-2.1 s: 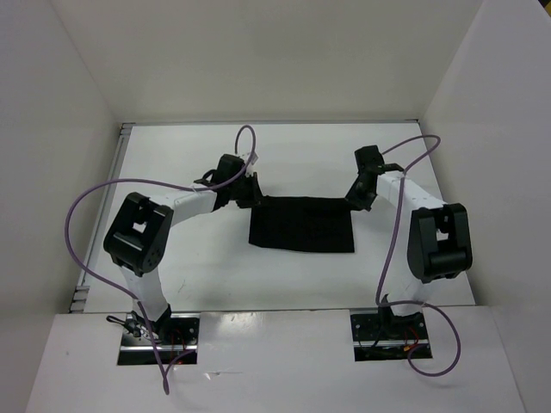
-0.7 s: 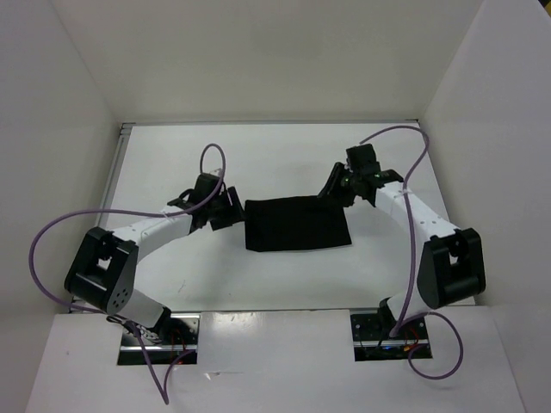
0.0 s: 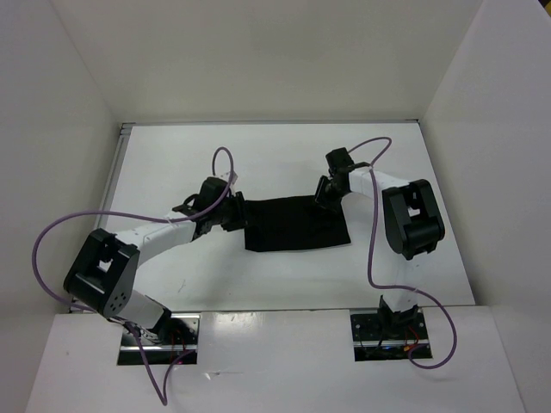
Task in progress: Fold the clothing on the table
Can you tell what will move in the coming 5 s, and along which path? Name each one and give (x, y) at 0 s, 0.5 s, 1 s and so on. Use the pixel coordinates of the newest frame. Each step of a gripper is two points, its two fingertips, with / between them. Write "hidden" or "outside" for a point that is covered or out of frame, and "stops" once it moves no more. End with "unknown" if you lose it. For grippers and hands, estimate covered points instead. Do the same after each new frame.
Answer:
robot's left gripper: (251, 224)/(257, 223) (249, 237)/(254, 236) (246, 243)/(251, 242) (250, 235)/(250, 235) (234, 256)/(239, 254) (242, 246)/(261, 239) (244, 249)/(263, 242) (260, 242)/(260, 242) (257, 243)/(257, 243) (255, 239)/(255, 239) (254, 239)/(254, 239)
robot's right gripper: (310, 212)/(317, 215) (308, 211)/(315, 215) (308, 211)/(315, 215) (308, 211)/(315, 215) (308, 211)/(315, 215) (308, 211)/(315, 215) (308, 211)/(315, 215) (308, 211)/(315, 215) (307, 218)/(308, 219) (296, 245)/(296, 245) (292, 251)/(292, 251)

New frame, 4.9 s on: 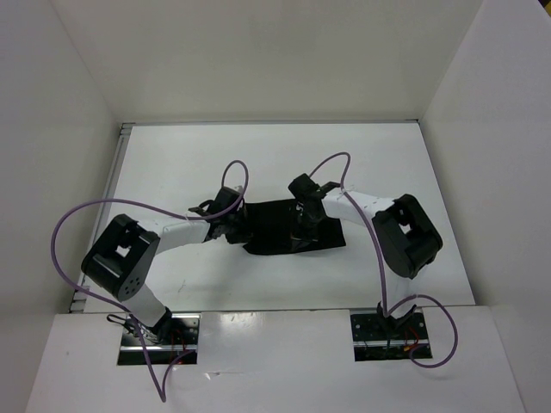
robot's left gripper: (254, 239)/(254, 239) (262, 227)/(262, 227) (266, 226)/(266, 226) (264, 225)/(264, 225) (276, 222)/(276, 222) (303, 230)/(303, 230) (314, 226)/(317, 226) (317, 229)/(330, 226) (329, 235)/(343, 232) (292, 203)/(297, 202) (278, 229)/(281, 228)
robot's right gripper: (292, 249)/(292, 249) (286, 254)/(286, 254) (282, 245)/(283, 245) (323, 217)/(328, 219) (321, 228)/(323, 229) (317, 228)/(318, 229) (316, 228)/(318, 229) (319, 226)/(320, 227) (333, 207)/(336, 209) (313, 213)/(314, 214) (294, 216)/(294, 216)

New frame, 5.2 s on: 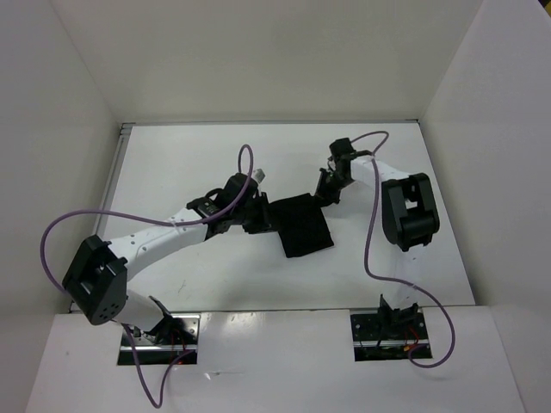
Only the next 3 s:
black cloth garment: (300, 225) (301, 225) (302, 225) (302, 227) (301, 231) (300, 234) (299, 236)
robot's left gripper: (277, 229)/(280, 228) (277, 230)/(280, 230) (281, 235)/(284, 234) (279, 237)/(284, 237) (278, 239)/(283, 239) (271, 242)/(283, 242) (251, 240)/(269, 241)
robot's right gripper: (310, 208)/(310, 208) (318, 199)/(321, 201) (311, 228)/(314, 230) (327, 237)/(329, 239) (302, 237)/(302, 237) (298, 251)/(298, 251) (342, 217)/(347, 222)

